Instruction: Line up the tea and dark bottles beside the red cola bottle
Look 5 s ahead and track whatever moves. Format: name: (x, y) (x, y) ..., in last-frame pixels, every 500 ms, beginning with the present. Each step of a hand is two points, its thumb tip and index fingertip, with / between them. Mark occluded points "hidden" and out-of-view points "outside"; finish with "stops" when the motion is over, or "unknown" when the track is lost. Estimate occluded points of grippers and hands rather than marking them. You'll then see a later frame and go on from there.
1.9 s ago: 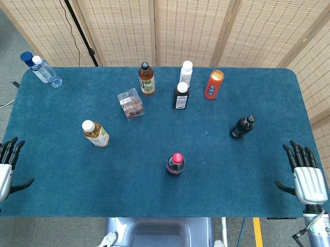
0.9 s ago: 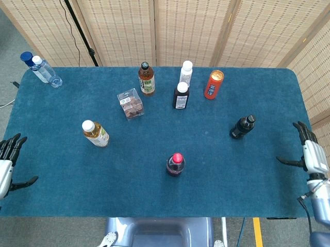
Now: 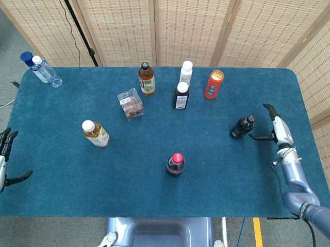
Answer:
dark bottle with black cap: (242, 127) (242, 127) (242, 127) (235, 148) (218, 160) (206, 165) (201, 165) (195, 168) (193, 168) (194, 168) (196, 167)
right robot hand: (249, 134)/(263, 105) (235, 133)/(248, 109) (233, 132)/(240, 118) (225, 156)/(228, 142) (211, 170)/(209, 155) (201, 174)/(197, 159) (197, 174)/(192, 158) (192, 177)/(187, 160) (192, 178)/(185, 155) (193, 178)/(184, 148) (196, 179)/(189, 145)

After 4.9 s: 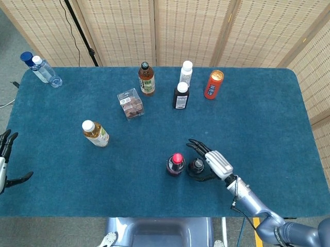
tea bottle with white cap: (96, 134) (96, 134) (96, 134) (96, 134) (96, 133) (99, 131) (113, 144) (138, 162) (150, 166) (153, 165) (152, 163)
left robot hand: (32, 172)/(18, 133) (32, 171)/(17, 132) (45, 162)/(35, 123) (65, 153)/(59, 116) (94, 146)/(89, 114) (103, 138)/(101, 118) (116, 152)/(117, 132) (139, 171)/(144, 152) (151, 175)/(156, 156) (154, 174)/(160, 155) (153, 172)/(159, 147)
right robot hand: (193, 178)/(186, 145) (205, 183)/(199, 145) (245, 173)/(251, 136) (271, 167)/(286, 131) (270, 167)/(285, 130) (269, 168)/(284, 131) (269, 167)/(285, 130) (271, 166)/(287, 129) (272, 165)/(288, 129) stops

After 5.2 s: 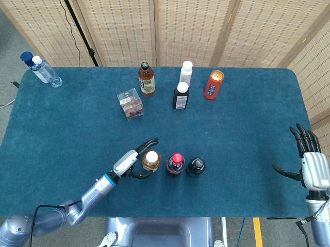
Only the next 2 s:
left robot hand: (152, 171)/(158, 142) (148, 171)/(153, 142) (139, 169)/(144, 140) (95, 167)/(95, 136) (52, 166)/(43, 131)

